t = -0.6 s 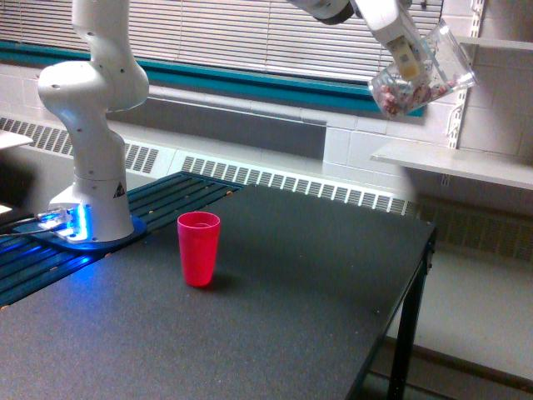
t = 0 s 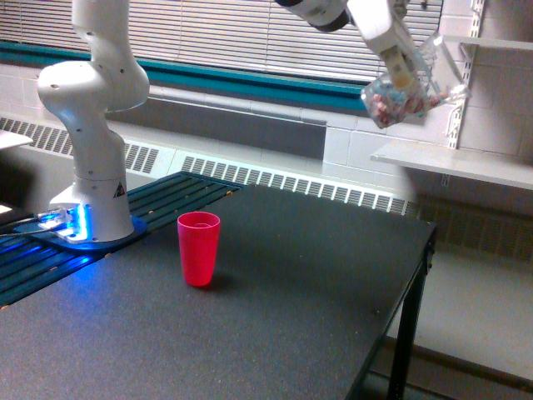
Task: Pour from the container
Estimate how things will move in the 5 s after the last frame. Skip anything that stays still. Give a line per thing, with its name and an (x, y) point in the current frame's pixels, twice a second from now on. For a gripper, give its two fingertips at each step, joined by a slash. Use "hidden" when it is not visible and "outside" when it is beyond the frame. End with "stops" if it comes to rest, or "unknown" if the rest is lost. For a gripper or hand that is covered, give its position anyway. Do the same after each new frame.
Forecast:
clear plastic container: (415, 84) (376, 102) (338, 120) (299, 138) (262, 159) (231, 164) (215, 161) (217, 154) (216, 150) (213, 150) (194, 139)
wrapped striped candy: (440, 97) (399, 116) (358, 135) (317, 154) (277, 178) (244, 182) (225, 179) (227, 171) (228, 168) (225, 167) (206, 156)
wrapped striped candy: (416, 104) (376, 121) (336, 138) (296, 155) (260, 177) (230, 180) (214, 177) (216, 169) (217, 165) (213, 164) (195, 153)
wrapped striped candy: (401, 109) (362, 125) (323, 141) (285, 157) (250, 177) (220, 179) (206, 176) (208, 167) (208, 164) (205, 163) (187, 151)
pile of wrapped candies: (386, 108) (348, 123) (311, 138) (274, 153) (239, 172) (211, 173) (195, 169) (198, 162) (198, 159) (195, 157) (177, 145)
gripper: (409, 94)/(411, 95) (380, 125)/(381, 126) (336, 131)/(337, 132) (297, 145)/(299, 146) (261, 170)/(263, 169) (228, 171)/(230, 171) (211, 169)/(214, 169) (216, 159)/(218, 159) (215, 157)/(217, 157) (214, 157)/(216, 157) (195, 146)/(198, 146)

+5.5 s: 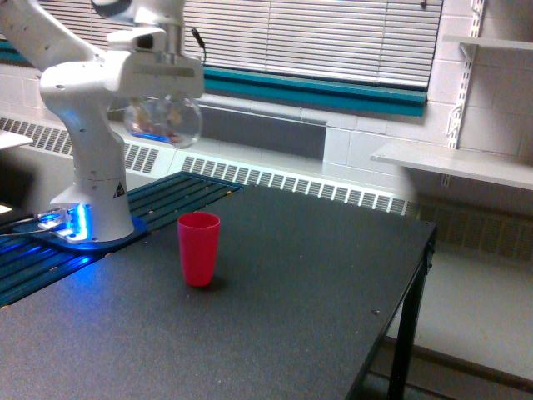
clear plastic container: (163, 119) (156, 154) (172, 179) (184, 199) (195, 170) (187, 141) (172, 137) (159, 145) (161, 149) (168, 156) (172, 157)
red plastic cup: (198, 248) (198, 248) (198, 248) (206, 248) (217, 242) stops
wrapped striped candy: (174, 138) (180, 199) (166, 315) stops
wrapped striped candy: (166, 134) (171, 175) (205, 283) stops
wrapped striped candy: (157, 132) (162, 170) (191, 204) (203, 228) (235, 286) (266, 292) stops
pile of wrapped candies: (147, 124) (143, 156) (159, 184) (170, 203) (180, 177) (173, 151) (160, 147) (150, 153) (153, 158) (163, 166) (182, 177)
gripper: (163, 127)/(166, 127) (148, 146)/(152, 146) (168, 180)/(171, 180) (177, 209)/(180, 208) (195, 179)/(197, 178) (187, 145)/(189, 144) (171, 144)/(173, 144) (157, 149)/(159, 148) (157, 154)/(158, 153) (165, 160)/(167, 159) (172, 163)/(173, 162)

